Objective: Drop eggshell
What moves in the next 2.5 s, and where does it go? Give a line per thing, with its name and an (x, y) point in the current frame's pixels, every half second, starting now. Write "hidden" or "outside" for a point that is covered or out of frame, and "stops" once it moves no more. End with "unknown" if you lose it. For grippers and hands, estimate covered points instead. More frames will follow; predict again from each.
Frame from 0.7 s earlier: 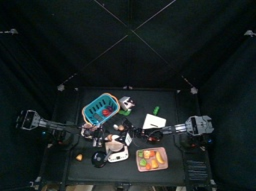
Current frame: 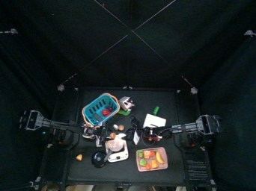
brown eggshell half: (113, 136) (119, 130) (122, 127) (121, 129) stops
white eggshell half: (122, 136) (125, 133) stops
robot's left gripper: (111, 136) (119, 131) (122, 127) (122, 127) (122, 127) (118, 126)
robot's right gripper: (125, 135) (130, 132) stops

